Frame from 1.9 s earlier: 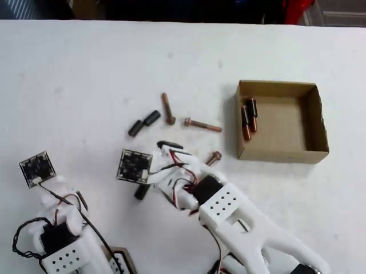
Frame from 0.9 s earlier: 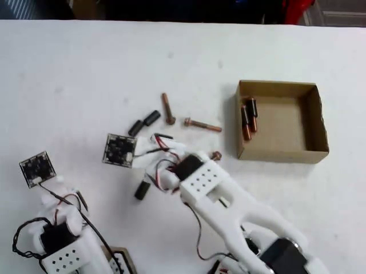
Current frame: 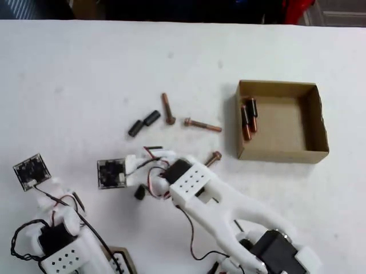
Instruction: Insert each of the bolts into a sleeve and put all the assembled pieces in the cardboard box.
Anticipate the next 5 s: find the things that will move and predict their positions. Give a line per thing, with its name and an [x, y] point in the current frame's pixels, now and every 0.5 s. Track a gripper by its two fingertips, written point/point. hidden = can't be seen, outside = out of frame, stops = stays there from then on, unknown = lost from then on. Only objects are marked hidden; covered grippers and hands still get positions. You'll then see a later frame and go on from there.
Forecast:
left gripper: [55, 188]/[61, 185] [46, 192]/[51, 189] stops
right gripper: [145, 185]/[148, 162] [145, 192]/[144, 170] [140, 199]/[136, 178] [141, 200]/[136, 180] [142, 201]/[137, 182] [143, 201]/[137, 183] [144, 200]/[138, 183] [144, 200]/[138, 183] [145, 198]/[139, 183] [145, 197]/[139, 184] [146, 195]/[140, 185]

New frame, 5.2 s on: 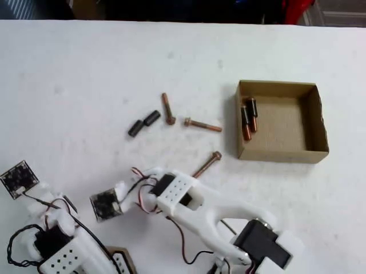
black sleeve: hidden hidden hidden [170, 162] [168, 162] [169, 161] [170, 160] [177, 150] [191, 126] [206, 131] hidden
left gripper: [46, 192]/[51, 189] [46, 192]/[51, 189] [46, 192]/[51, 189] [46, 192]/[51, 189] [46, 192]/[51, 189] [46, 192]/[51, 189] [46, 192]/[51, 189] [50, 191]/[55, 188] [59, 187]/[64, 184] [78, 183]/[83, 182] [88, 181]/[95, 181]
right gripper: [146, 195]/[140, 185] [152, 184]/[151, 175] [158, 174]/[162, 166] [163, 166]/[170, 158] [161, 167]/[168, 159] [162, 166]/[169, 158] [163, 165]/[170, 157] [170, 156]/[178, 147] [188, 133]/[196, 124] [203, 140]/[213, 132] [208, 158]/[217, 151]

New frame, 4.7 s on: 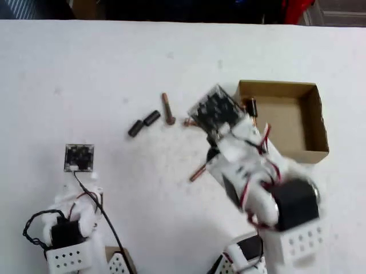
black sleeve: [212, 140] hidden [209, 153] [212, 155] [218, 154] [224, 153] [224, 154] [224, 154] [224, 154] [224, 154] hidden
left gripper: [88, 181]/[94, 181] [90, 181]/[97, 181] [97, 180]/[103, 181] [98, 180]/[104, 182] [105, 171]/[112, 175] [130, 144]/[141, 149] [157, 120]/[171, 125] [168, 117]/[184, 119] [169, 117]/[185, 119] [168, 116]/[181, 117] [168, 115]/[175, 116]
right gripper: [209, 151]/[219, 143] [207, 161]/[216, 154] [205, 161]/[215, 154] [208, 162]/[218, 155] [214, 159]/[224, 155] [219, 159]/[229, 154] [218, 159]/[229, 155] stops

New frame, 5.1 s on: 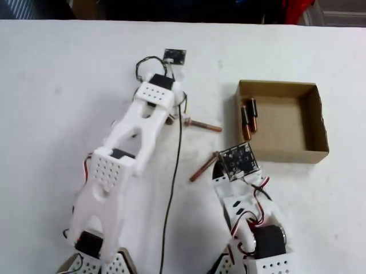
copper bolt: [169, 109] [168, 103] [159, 96] [153, 95] [132, 124] [121, 160] hidden hidden hidden hidden [118, 179]
left gripper: [168, 115]/[175, 116] [165, 110]/[173, 111] [154, 102]/[161, 106] [145, 100]/[153, 106] [121, 132]/[129, 139] [106, 169]/[112, 177] [96, 176]/[98, 185] [99, 175]/[99, 185] [99, 174]/[99, 185] [97, 172]/[98, 184] [95, 170]/[96, 184]

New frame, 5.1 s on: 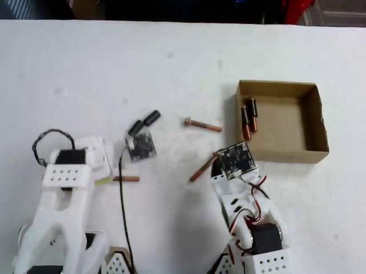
left gripper: [95, 170]/[96, 184] [89, 167]/[99, 179] [95, 157]/[114, 161] [104, 149]/[126, 148] [110, 153]/[130, 149] [107, 162]/[123, 154] [102, 173]/[119, 164] [102, 179]/[119, 171] [105, 182]/[121, 176] [106, 182]/[119, 176] [106, 177]/[114, 174]

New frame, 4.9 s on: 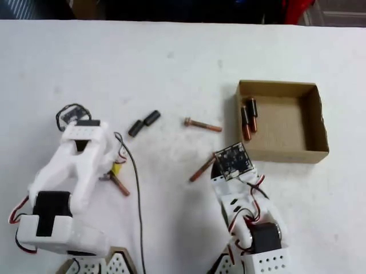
copper bolt: [117, 181] [108, 176] [107, 170] [108, 169] [109, 168] [112, 167] [112, 166] [112, 161] [111, 153] [109, 139] [107, 125]
left gripper: [106, 179]/[115, 175] [104, 170]/[113, 170] [104, 163]/[113, 168] [105, 162]/[114, 167] [107, 161]/[116, 166] [110, 161]/[118, 166] [111, 160]/[119, 165] [112, 153]/[120, 158] [111, 143]/[120, 148] [108, 134]/[118, 137] [105, 125]/[115, 126]
right gripper: [216, 162]/[226, 157] [216, 162]/[226, 157] [216, 162]/[226, 157] [216, 162]/[226, 157] [216, 163]/[226, 157] [216, 163]/[226, 158] [216, 163]/[226, 158] [216, 163]/[226, 158] [212, 164]/[222, 158] [195, 166]/[204, 159] [177, 168]/[186, 160]

